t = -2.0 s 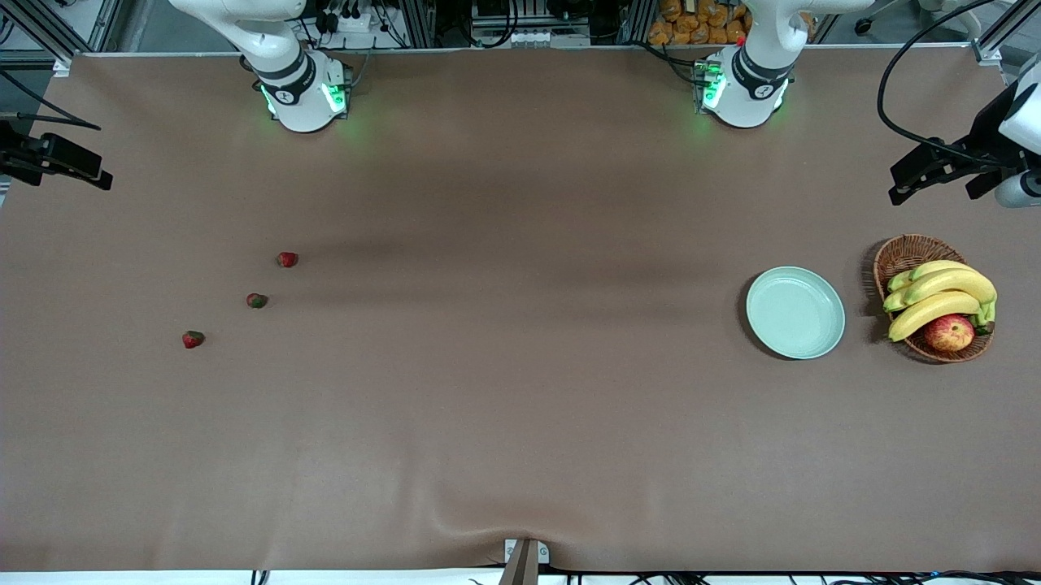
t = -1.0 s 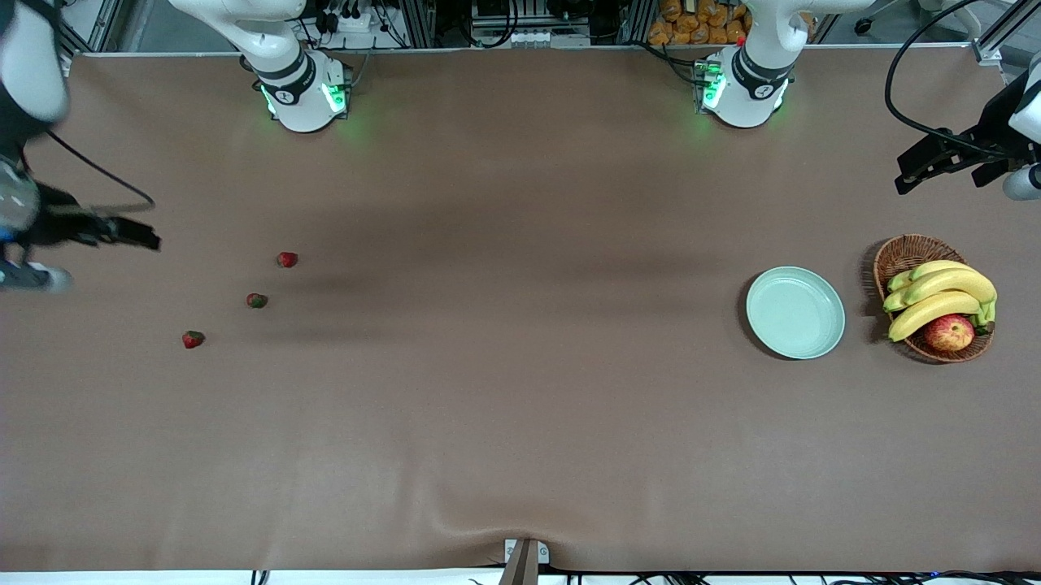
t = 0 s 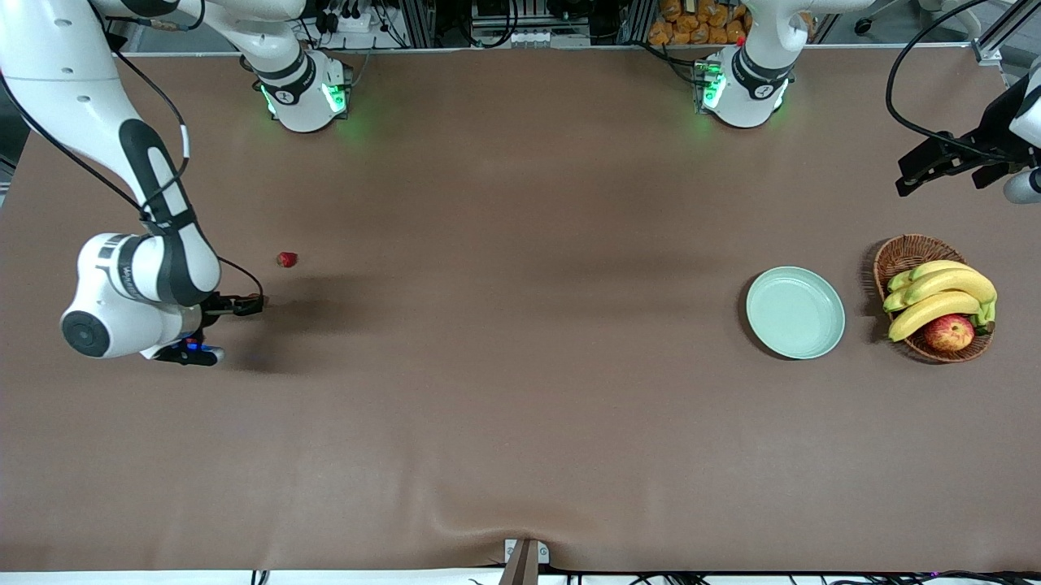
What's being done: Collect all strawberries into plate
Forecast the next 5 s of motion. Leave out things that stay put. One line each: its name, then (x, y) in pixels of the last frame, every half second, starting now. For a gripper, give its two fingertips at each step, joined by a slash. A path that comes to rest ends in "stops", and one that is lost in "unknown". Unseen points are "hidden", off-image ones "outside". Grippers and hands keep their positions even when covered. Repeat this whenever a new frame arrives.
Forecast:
dark red strawberry with green top: (257, 301) (257, 301) (257, 301) (257, 301) (261, 315) (292, 323) (398, 302) (503, 282) (519, 280) (516, 283) hidden
robot's left gripper: (901, 191)/(971, 183) (905, 197)/(976, 189) (902, 202)/(972, 193) (873, 206)/(942, 201) (837, 220)/(905, 218) (826, 230)/(893, 228) (763, 250)/(825, 248) (669, 275)/(721, 269) (622, 268)/(671, 258) (563, 272)/(608, 258) (513, 295)/(554, 283)
robot's right gripper: (220, 296)/(260, 299) (231, 293)/(267, 297) (242, 288)/(270, 291) (248, 294)/(271, 296) (253, 295)/(266, 296) (290, 328)/(304, 329) (467, 286)/(481, 288) (519, 273)/(532, 274) (501, 291)/(537, 292) (384, 320)/(425, 326) (284, 309)/(326, 311)

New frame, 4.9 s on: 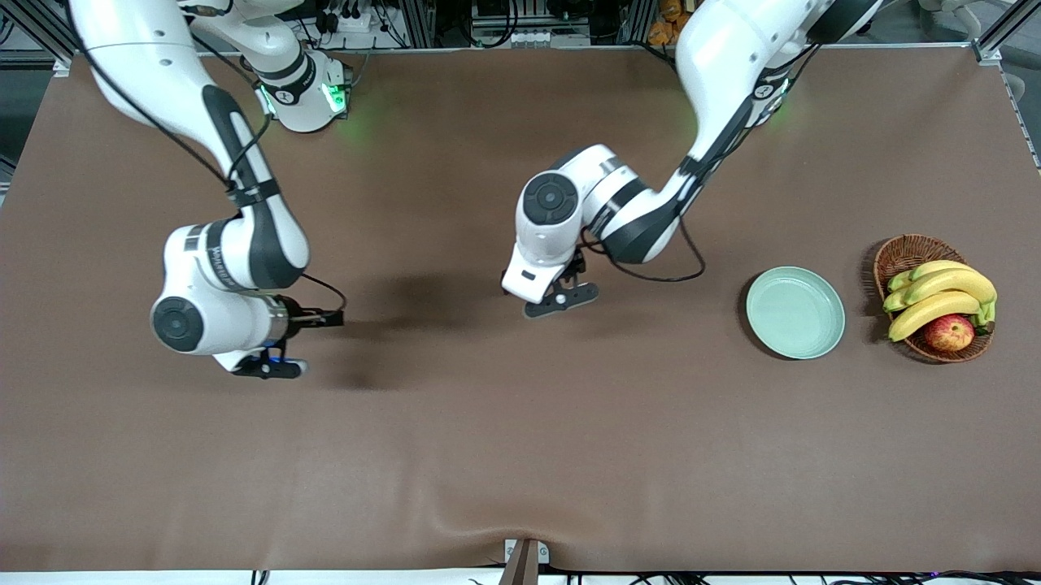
dark red strawberry with green top: hidden hidden hidden hidden hidden hidden (748, 340) (779, 334) (795, 333) (792, 336) (793, 343)
red strawberry: hidden (286, 260) (286, 260) (286, 260) (286, 260) hidden (329, 299) (435, 289) (499, 288) (508, 298) (511, 297)
robot's left gripper: (519, 293)/(562, 279) (501, 295)/(537, 284) (502, 292)/(531, 284) (508, 290)/(531, 284) (518, 296)/(531, 291) (624, 330)/(640, 323) (742, 334)/(759, 327) (796, 327)/(813, 321) (787, 334)/(803, 329) (782, 321)/(797, 316) (782, 329)/(821, 316)
robot's right gripper: (296, 315)/(338, 317) (254, 288)/(295, 289) (247, 265)/(287, 265) (254, 260)/(291, 260) (262, 257)/(294, 257) (276, 257)/(289, 256) (307, 289)/(321, 290) (449, 277)/(462, 278) (509, 282)/(521, 283) (503, 294)/(520, 296) (424, 314)/(459, 319)

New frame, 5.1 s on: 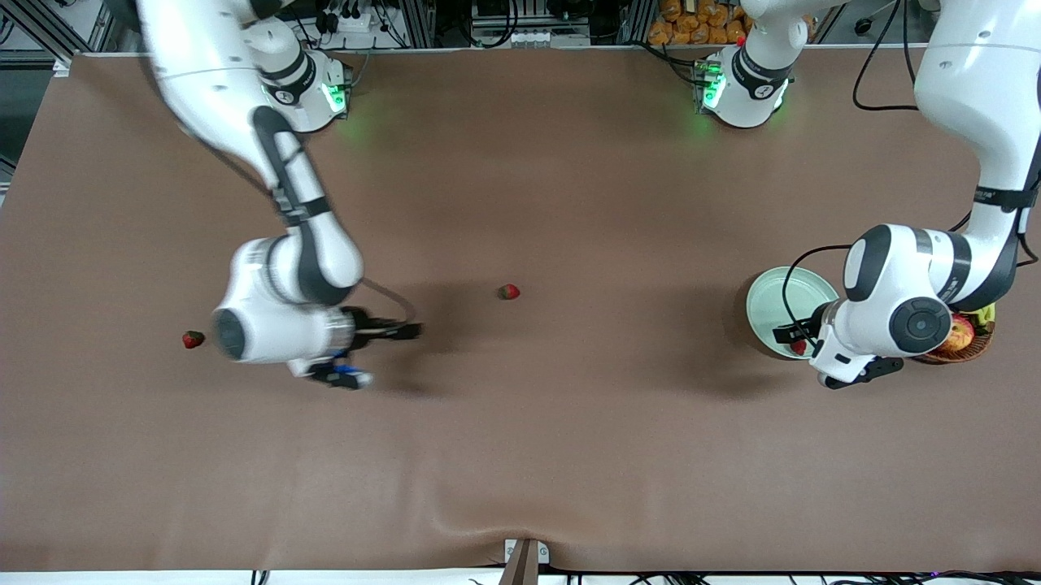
red strawberry: (194, 340) hidden hidden hidden hidden hidden hidden hidden (346, 325) (373, 320) (387, 320)
robot's left gripper: (784, 332)/(828, 317) (734, 329)/(780, 315) (654, 306)/(700, 291) (584, 292)/(632, 286) (535, 294)/(580, 292) (495, 291)/(537, 281) (493, 295)/(531, 281) (498, 297)/(531, 281) (503, 298)/(527, 286) stops
robot's right gripper: (381, 323)/(417, 328) (223, 336)/(260, 340) (174, 339)/(216, 340) (166, 344)/(207, 343) (172, 343)/(211, 340) (184, 342)/(199, 340) (188, 344)/(202, 342) (270, 336)/(283, 335) (335, 325)/(346, 327) (370, 317)/(381, 319) (382, 319)/(393, 321)

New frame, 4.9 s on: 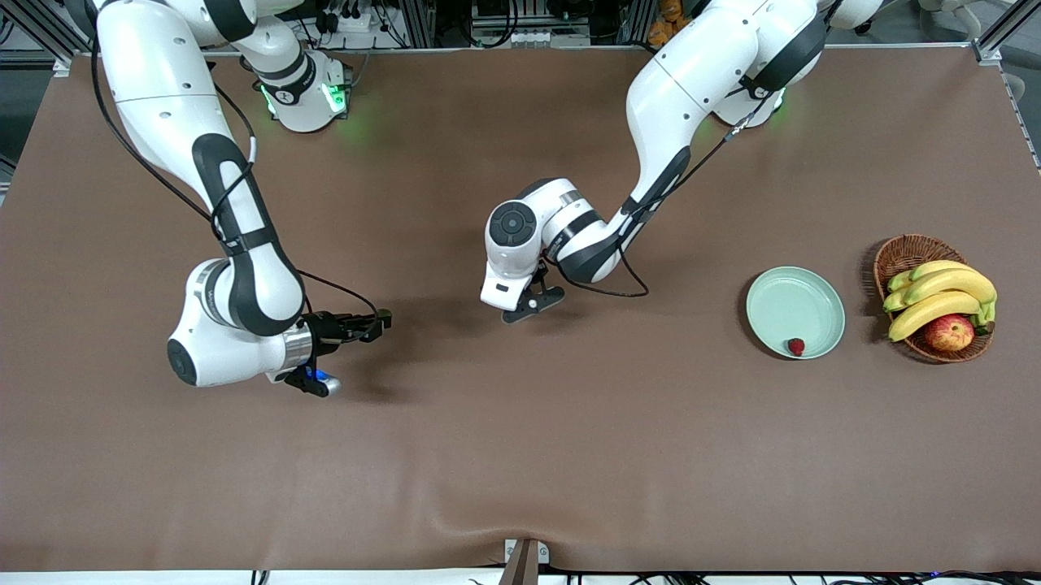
red strawberry: hidden hidden hidden (712, 338) (774, 329) hidden (791, 328) stops
red strawberry: (384, 320) (403, 322) (455, 323) (492, 319) (510, 309) (510, 308) (509, 309) (509, 309) hidden hidden hidden
robot's left gripper: (506, 297)/(521, 290) (508, 315)/(522, 307) (590, 338)/(606, 327) (716, 334)/(733, 324) (780, 326)/(797, 319) (772, 325)/(805, 314) (695, 330)/(737, 314) (573, 322)/(616, 309) (511, 326)/(552, 313) (497, 319)/(531, 308) (498, 315)/(526, 306)
robot's right gripper: (379, 318)/(390, 320) (396, 320)/(406, 322) (447, 321)/(457, 324) (490, 314)/(501, 318) (478, 314)/(504, 325) (468, 313)/(498, 331) (402, 300)/(439, 314) (289, 277)/(337, 288) (173, 235)/(229, 241) (82, 223)/(147, 224) (30, 221)/(102, 220)

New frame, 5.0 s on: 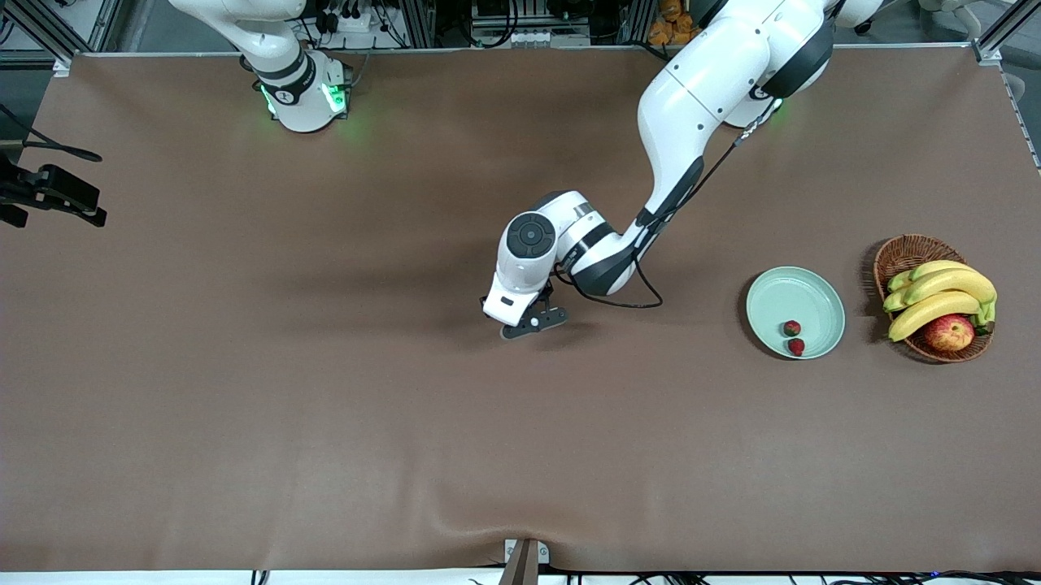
red strawberry: hidden hidden hidden hidden (682, 348) (707, 341) (742, 332) (777, 323) (771, 318) (760, 317) (760, 317)
robot's left gripper: (498, 316)/(526, 306) (500, 312)/(522, 305) (504, 316)/(518, 311) (557, 353)/(571, 346) (664, 351)/(679, 342) (749, 344)/(764, 336) (797, 326)/(813, 319) (796, 318)/(811, 313) (780, 322)/(805, 313) (817, 325)/(866, 308) (873, 295)/(935, 274)
robot's right gripper: (30, 221)/(102, 220) (45, 212)/(114, 211) (68, 212)/(133, 208) (68, 213)/(133, 210) (60, 215)/(123, 213) (49, 216)/(113, 216) (42, 221)/(105, 222) stops

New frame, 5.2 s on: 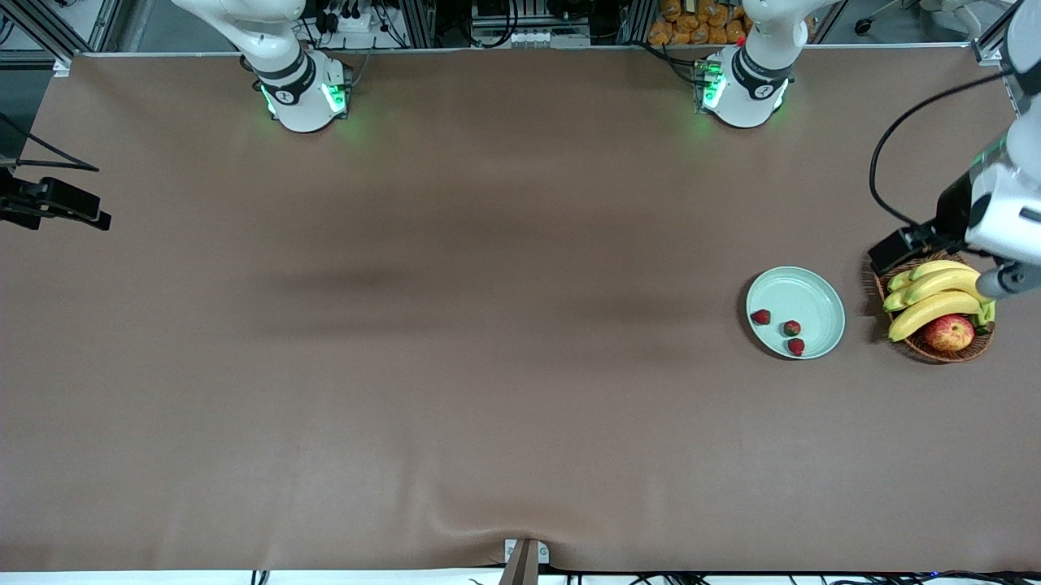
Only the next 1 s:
robot's left gripper: (879, 272)/(943, 250) (902, 235)/(970, 216) (892, 212)/(962, 200)

